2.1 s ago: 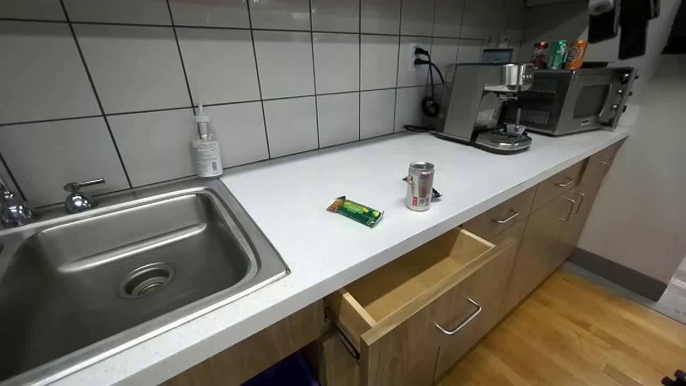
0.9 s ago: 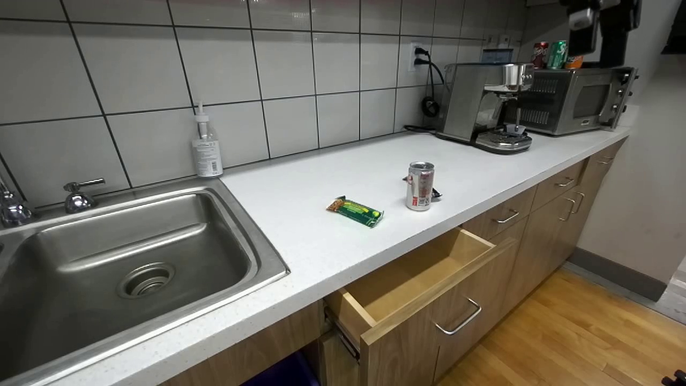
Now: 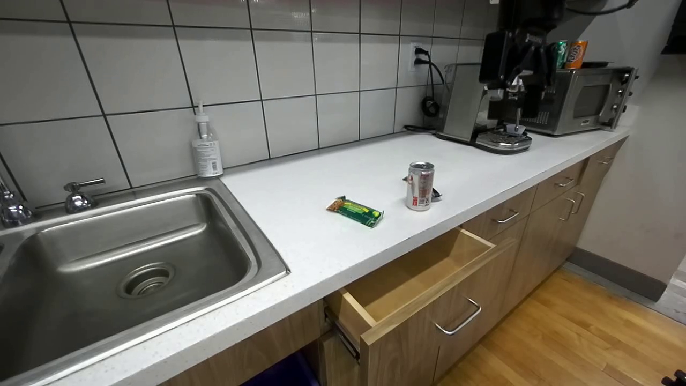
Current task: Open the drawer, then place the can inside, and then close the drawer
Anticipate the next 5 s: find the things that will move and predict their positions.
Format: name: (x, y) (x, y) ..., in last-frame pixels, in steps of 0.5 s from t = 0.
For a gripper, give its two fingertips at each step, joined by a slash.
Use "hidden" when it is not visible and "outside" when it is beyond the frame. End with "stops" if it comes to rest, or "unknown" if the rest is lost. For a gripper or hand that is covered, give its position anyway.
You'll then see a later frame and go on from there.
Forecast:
gripper: (528, 118)/(499, 120) (499, 135)/(469, 140) (488, 158)/(458, 165) (478, 176)/(446, 185) (470, 190)/(437, 199) (463, 201)/(429, 211) (462, 218)/(427, 229) (464, 232)/(428, 244) (463, 240)/(428, 252) (463, 246)/(428, 258) (461, 249)/(427, 261)

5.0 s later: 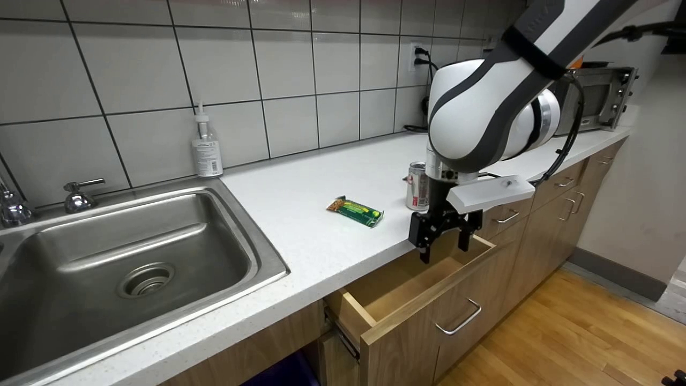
wooden drawer: (422, 302) (422, 302) (422, 302) (422, 302) (422, 302) (423, 302) (424, 303) (429, 306) (435, 309) (441, 311) (447, 314)
gripper: (461, 249)/(427, 261) (458, 250)/(424, 263) (456, 252)/(424, 266) (457, 257)/(426, 272) (459, 262)/(429, 278) (459, 264)/(430, 281) (459, 267)/(431, 285) (465, 279)/(437, 298) (472, 286)/(444, 306) (480, 292)/(452, 314) (490, 301)/(460, 324)

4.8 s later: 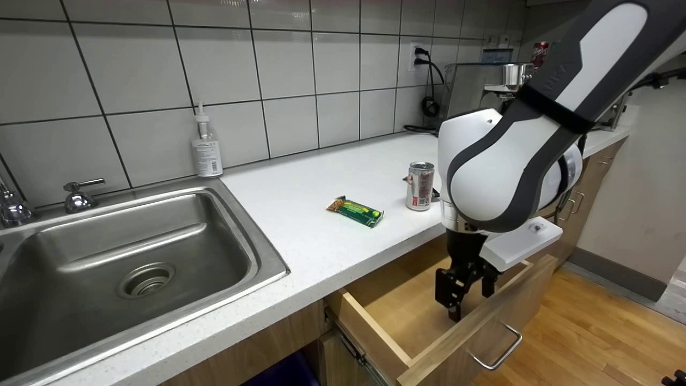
gripper: (486, 297)/(457, 319) (496, 306)/(467, 329) (503, 308)/(473, 332) (509, 303)/(476, 325) (510, 284)/(474, 303) (505, 259)/(466, 274) (505, 232)/(468, 246) (504, 201)/(469, 214) (498, 185)/(463, 196) (483, 173)/(451, 184) (468, 167)/(438, 179)

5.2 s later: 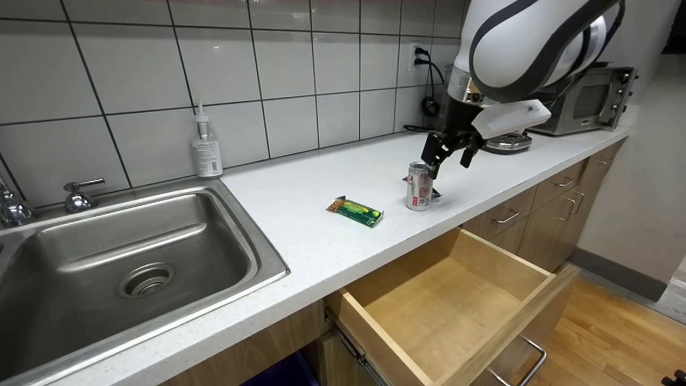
silver soda can: (420, 187) (420, 187) (420, 187) (420, 187) (420, 187) (420, 187) (420, 187) (420, 187) (419, 187) (415, 192) (420, 203)
gripper: (463, 165)/(434, 177) (452, 165)/(424, 176) (449, 165)/(423, 176) (446, 164)/(419, 175) (441, 165)/(415, 175) (438, 166)/(412, 177) (436, 168)/(411, 179) (432, 175)/(414, 183) (429, 175)/(412, 183) (426, 179)/(408, 187) (430, 190)/(412, 199)

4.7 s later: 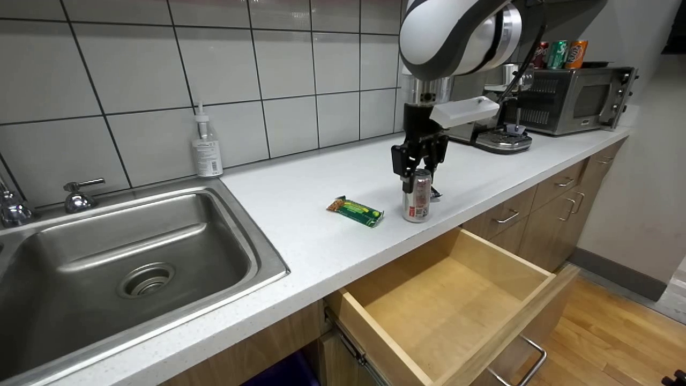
silver soda can: (417, 196) (423, 209) (433, 224) (439, 238) (444, 252) (448, 268) (451, 279) (454, 289) stops
gripper: (427, 183)/(409, 191) (433, 195)/(415, 204) (442, 208)/(425, 220) (453, 224)/(435, 236) (455, 236)/(437, 249) (458, 251)/(440, 265) (460, 263)/(442, 277) (465, 274)/(447, 289) (463, 277)/(446, 291) (464, 268)/(439, 288) (465, 257)/(438, 278)

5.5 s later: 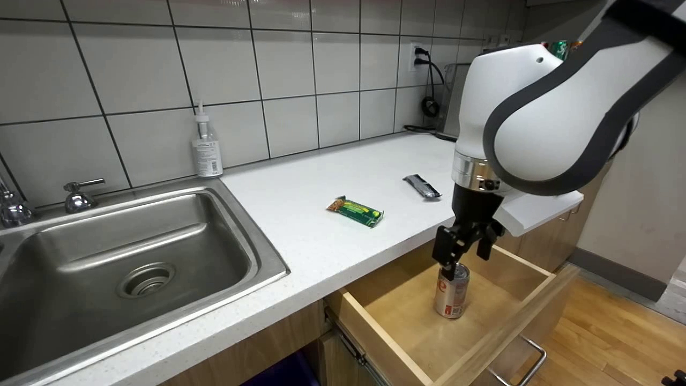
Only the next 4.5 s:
gripper: (480, 257)/(449, 277) (506, 268)/(472, 289) (531, 289)/(493, 310) (549, 304)/(508, 324) (565, 313)/(521, 331) (572, 317)/(528, 337) (596, 324)/(554, 347) (599, 321)/(560, 346) (588, 320)/(554, 346) (569, 306)/(538, 331)

